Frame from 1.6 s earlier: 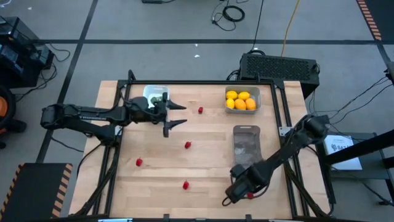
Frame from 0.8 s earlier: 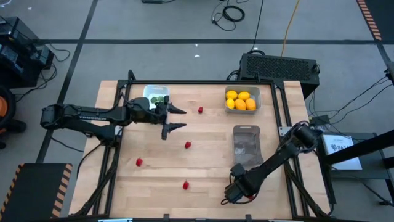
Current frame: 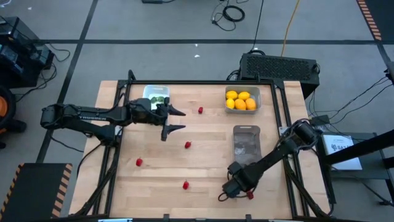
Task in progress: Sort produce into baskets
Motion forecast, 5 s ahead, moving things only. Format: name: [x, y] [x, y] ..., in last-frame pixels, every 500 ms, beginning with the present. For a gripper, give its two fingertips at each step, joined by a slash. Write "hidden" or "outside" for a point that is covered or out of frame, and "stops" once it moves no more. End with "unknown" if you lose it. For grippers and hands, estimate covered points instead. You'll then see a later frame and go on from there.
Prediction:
green vegetable: hidden hidden hidden [179, 127] [163, 104] [158, 103] [161, 109] stops
robot's left gripper: [186, 115]/[186, 126] [186, 122]/[185, 133] [184, 132]/[183, 143] [169, 106]/[172, 116] [155, 86]/[162, 94] [152, 83]/[159, 89] [153, 83]/[160, 90] [162, 94]/[166, 102] [176, 120]/[177, 130] [186, 139]/[186, 150] [188, 140]/[189, 149]
robot's right gripper: [241, 183]/[244, 181] [221, 176]/[222, 174] [193, 166]/[193, 163] [175, 128]/[176, 126] [163, 103]/[163, 101] [156, 103]/[158, 100] [170, 108]/[173, 100] [192, 125]/[194, 116] [203, 148]/[205, 139] [211, 166]/[215, 157] [217, 161]/[223, 154]

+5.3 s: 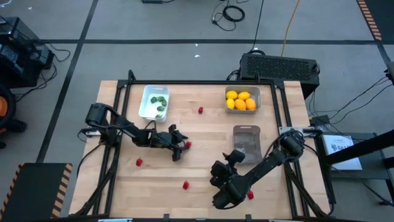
red strawberry: [188, 145] [188, 145] hidden hidden hidden hidden hidden [198, 154] [215, 149] [233, 144] [239, 141]
robot's left gripper: [188, 138]/[190, 148] [190, 140]/[192, 148] [201, 145]/[201, 150] [213, 142]/[213, 148] [203, 149]/[200, 160] [199, 147]/[199, 159] [198, 149]/[197, 160] [197, 152]/[197, 157] [216, 145]/[215, 150] [240, 142]/[240, 148] [242, 139]/[242, 144]
robot's right gripper: [218, 159]/[223, 152] [218, 160]/[223, 153] [221, 162]/[226, 154] [223, 156]/[229, 147] [221, 160]/[226, 151] [221, 162]/[226, 153] [219, 159]/[225, 150] [219, 159]/[224, 150] [219, 157]/[224, 148] [224, 157]/[229, 148] [240, 145]/[244, 136]

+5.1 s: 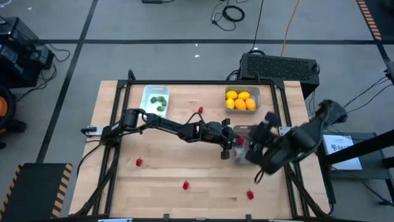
red strawberry: [239, 141] [238, 151] [237, 157] stops
red strawberry: [200, 110] [200, 110] hidden hidden hidden hidden hidden hidden hidden [244, 148] [245, 149]
robot's left gripper: [242, 139]/[242, 144] [241, 135]/[241, 146] [213, 113]/[212, 124] [200, 102]/[206, 109] [198, 107]/[206, 113] [198, 108]/[205, 113] [202, 112]/[203, 114] [224, 136]/[224, 139] [242, 143]/[242, 147] [246, 143]/[247, 149] [233, 144]/[234, 155]
robot's right gripper: [243, 137]/[247, 129] [258, 126]/[261, 121] [244, 140]/[246, 136] [234, 144]/[236, 138] [232, 146]/[235, 141] [233, 152]/[235, 146] [232, 152]/[235, 147] [232, 153]/[234, 147] [233, 158]/[235, 153] [235, 162]/[237, 156] [236, 177]/[237, 171]

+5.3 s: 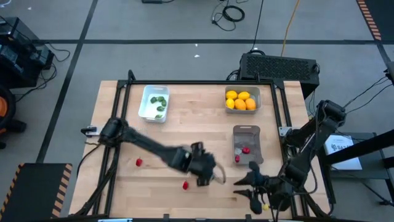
red strawberry: [185, 185] hidden hidden hidden hidden hidden [217, 162] [241, 149] [242, 150] stops
robot's left gripper: [210, 156]/[212, 167] [194, 177]/[200, 186] [189, 179]/[196, 188] [183, 179]/[190, 187] [185, 182]/[192, 189] [188, 184]/[189, 186] [218, 159]/[220, 162] [244, 143]/[246, 147] [244, 145]/[247, 152] [222, 137]/[225, 146] [172, 140]/[176, 149]
robot's right gripper: [234, 191]/[234, 184] [234, 213]/[233, 206] [235, 214]/[234, 207] [236, 216]/[235, 209] [236, 216]/[235, 209] [236, 215]/[235, 209] [239, 218]/[237, 212] outside/[246, 219] outside/[245, 218] outside/[246, 218] outside/[243, 216]

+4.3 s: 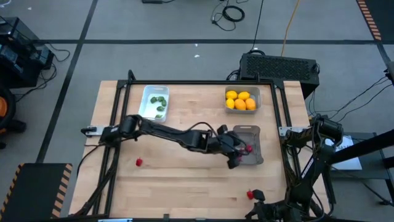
red strawberry: [139, 162] [139, 162] [139, 162] [134, 161] [128, 159] [128, 160] [128, 160] hidden [196, 148] [230, 142] [250, 144]
robot's left gripper: [241, 141]/[244, 150] [181, 132]/[185, 141] [151, 149]/[155, 157] [136, 154]/[140, 162] [135, 154]/[140, 161] [123, 155]/[129, 161] [124, 158]/[131, 163] [144, 163]/[146, 165] [197, 145]/[199, 148] [233, 141]/[235, 144] [253, 142]/[254, 145]
robot's right gripper: outside/[245, 218] outside/[244, 216] [243, 221]/[242, 215] [243, 221]/[242, 215] [241, 219]/[239, 213] [238, 218]/[237, 211] [239, 219]/[237, 212] [241, 221]/[239, 214] outside/[248, 220] stops

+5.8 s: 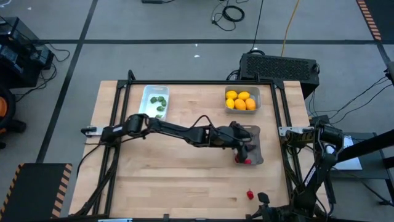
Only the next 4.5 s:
red strawberry: [250, 195] [250, 195] [250, 195] [250, 195] [250, 195] [248, 196] [247, 197] [249, 187] [252, 170] [255, 153]
robot's left gripper: [253, 136]/[257, 146] [251, 163]/[251, 176] [248, 197]/[246, 211] [249, 213]/outside [255, 195]/[253, 207] [253, 192]/[250, 203] [251, 193]/[249, 203] [250, 199]/[249, 203] [253, 186]/[254, 190] [257, 152]/[259, 156]
robot's right gripper: outside/[250, 221] outside outside outside outside outside outside outside outside outside

